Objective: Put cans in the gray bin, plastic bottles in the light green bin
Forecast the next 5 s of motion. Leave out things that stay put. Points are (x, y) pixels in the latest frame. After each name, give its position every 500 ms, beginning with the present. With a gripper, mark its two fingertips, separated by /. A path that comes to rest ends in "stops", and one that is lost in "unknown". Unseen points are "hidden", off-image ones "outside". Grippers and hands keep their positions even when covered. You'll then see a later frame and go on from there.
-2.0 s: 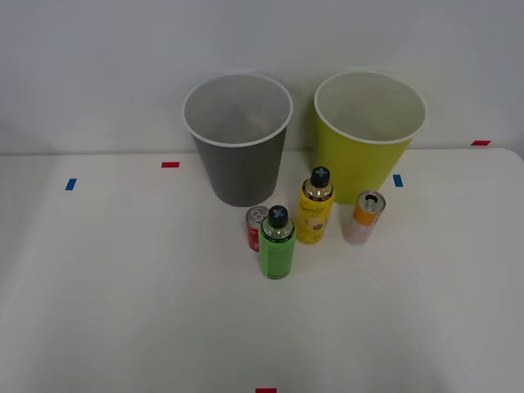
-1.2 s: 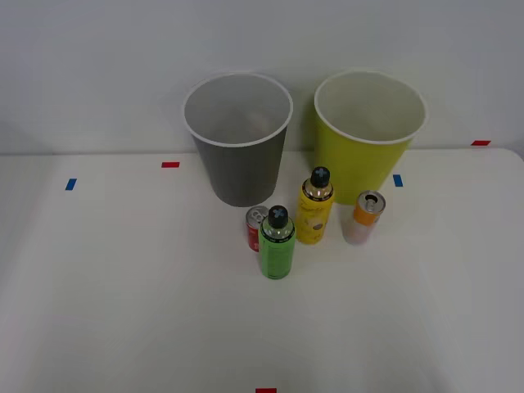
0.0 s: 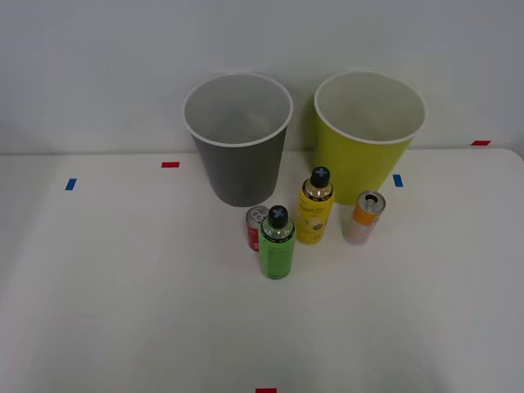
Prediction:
robot's right gripper: outside outside outside outside outside (379, 363)/(445, 351) (353, 295)/(409, 289) (345, 260)/(399, 254) (335, 235)/(386, 228) (339, 219)/(390, 213) (337, 218)/(387, 211)

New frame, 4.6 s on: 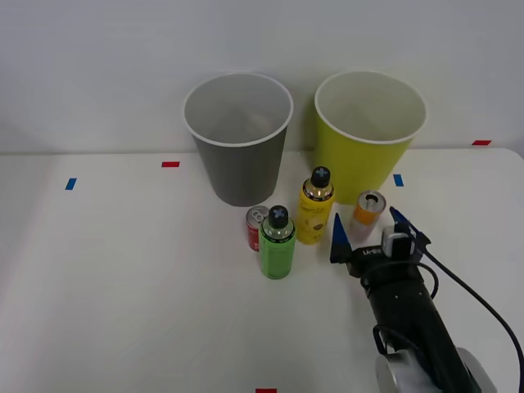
orange and pink can: (363, 218) (363, 218) (363, 218) (362, 218) (359, 217) (360, 225) (377, 238) (390, 218) (384, 169) (354, 123) (301, 76)
robot's right gripper: (339, 218)/(389, 212) (337, 219)/(386, 212) (334, 215)/(383, 207) (345, 213)/(370, 209) (353, 211)/(361, 210) (354, 217)/(360, 216) (367, 230)/(373, 229) (379, 207)/(384, 206) (381, 157)/(387, 157) (345, 112)/(351, 111) (291, 63)/(297, 63)

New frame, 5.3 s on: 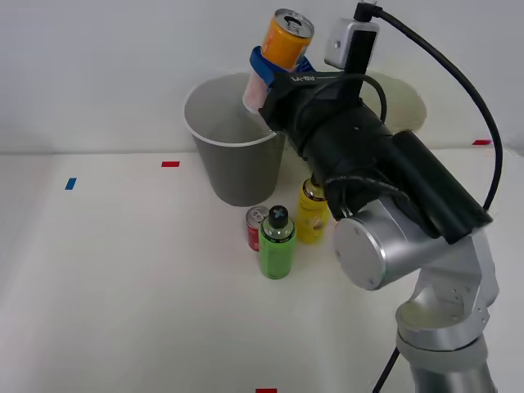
orange and pink can: (277, 62) (247, 60) (241, 92) (236, 126) (233, 151) hidden hidden hidden hidden hidden hidden
robot's right gripper: (268, 50)/(274, 50) (240, 51)/(245, 50) (239, 53)/(244, 52) (221, 55)/(259, 47) (213, 54)/(259, 45) (201, 19)/(261, 12) (260, 56)/(326, 43) (362, 173)/(431, 157) (413, 280)/(479, 273) (393, 347)/(458, 342) (384, 383)/(454, 373)

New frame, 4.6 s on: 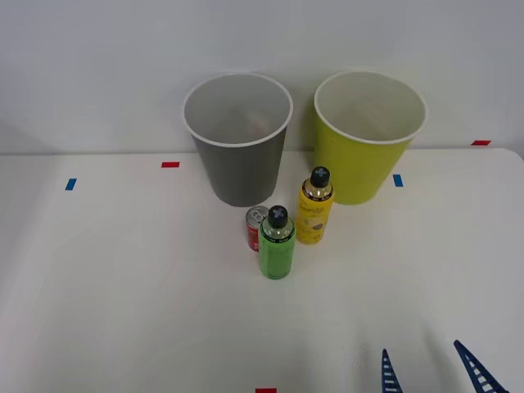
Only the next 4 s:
robot's right gripper: (388, 356)/(455, 349) (384, 384)/(454, 374) (373, 391)/(444, 376) outside/(451, 384) stops

